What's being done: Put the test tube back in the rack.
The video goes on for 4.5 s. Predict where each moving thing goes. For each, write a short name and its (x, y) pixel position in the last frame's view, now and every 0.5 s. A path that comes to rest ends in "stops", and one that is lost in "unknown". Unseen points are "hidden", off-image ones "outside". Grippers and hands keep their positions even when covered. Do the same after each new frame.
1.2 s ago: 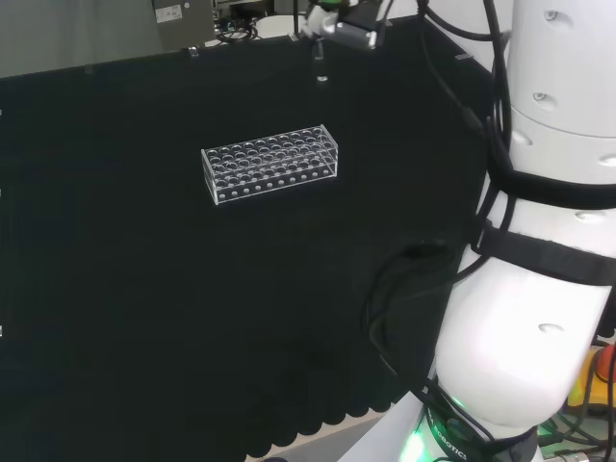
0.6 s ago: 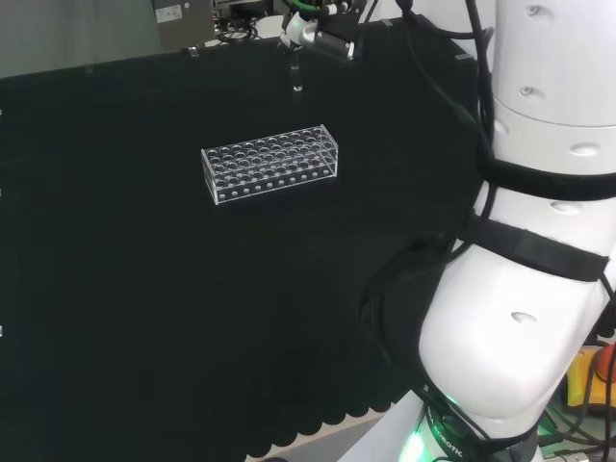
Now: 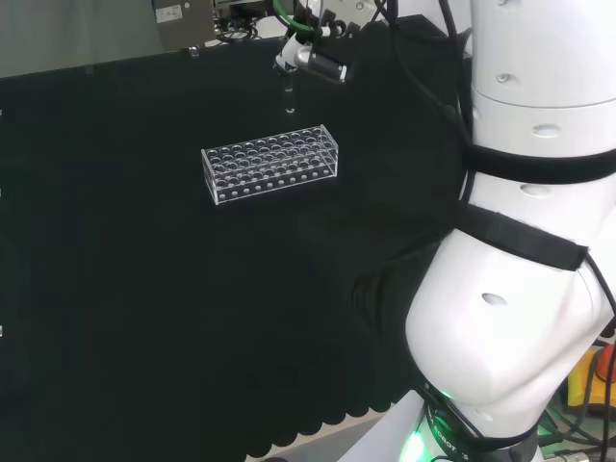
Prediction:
clear test tube: (288, 90) (287, 105) (284, 115) (281, 117) (282, 121) (284, 128) (288, 140) (286, 149) (285, 140) (285, 132)
robot's hand: (290, 69) (289, 85) (286, 94) (284, 98) (284, 102) (289, 110) (292, 120) (288, 135) (285, 122) (283, 88)

